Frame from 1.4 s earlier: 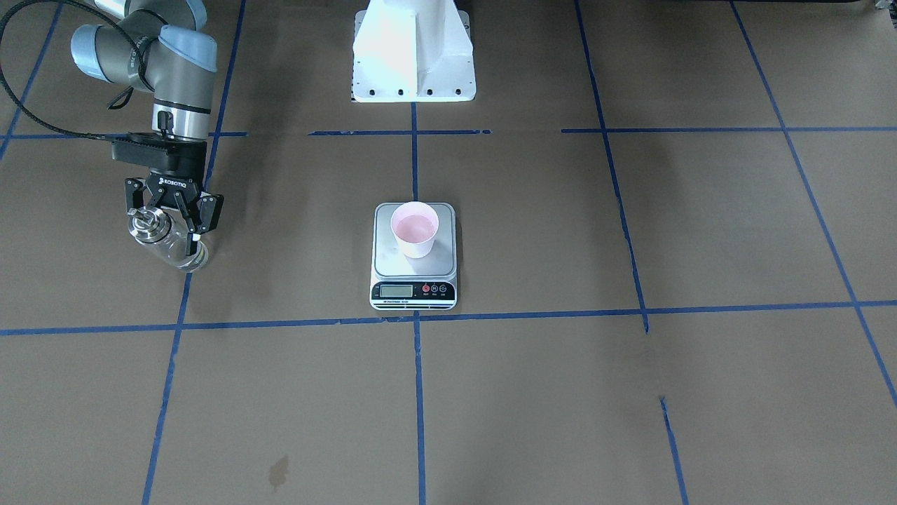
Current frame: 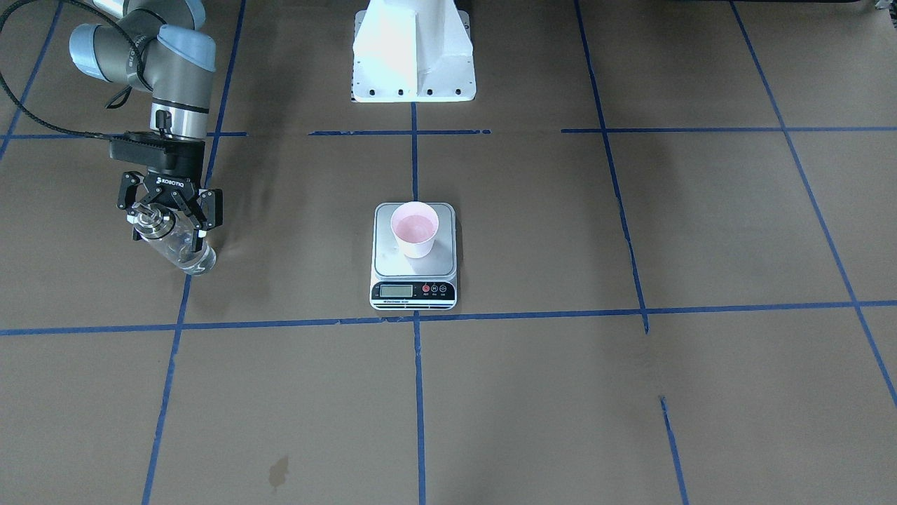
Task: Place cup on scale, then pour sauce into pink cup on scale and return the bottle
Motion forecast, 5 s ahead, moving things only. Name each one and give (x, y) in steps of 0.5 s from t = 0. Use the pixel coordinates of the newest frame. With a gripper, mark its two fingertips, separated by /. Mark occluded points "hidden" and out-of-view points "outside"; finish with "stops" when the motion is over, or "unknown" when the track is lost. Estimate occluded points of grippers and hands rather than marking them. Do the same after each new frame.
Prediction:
robot's right gripper: (194, 249)/(141, 237) (197, 247)/(145, 235) (200, 233)/(148, 223) (198, 203)/(145, 196) (183, 164)/(128, 158) (156, 148)/(97, 141) (108, 154)/(42, 146) (48, 160)/outside outside outside outside

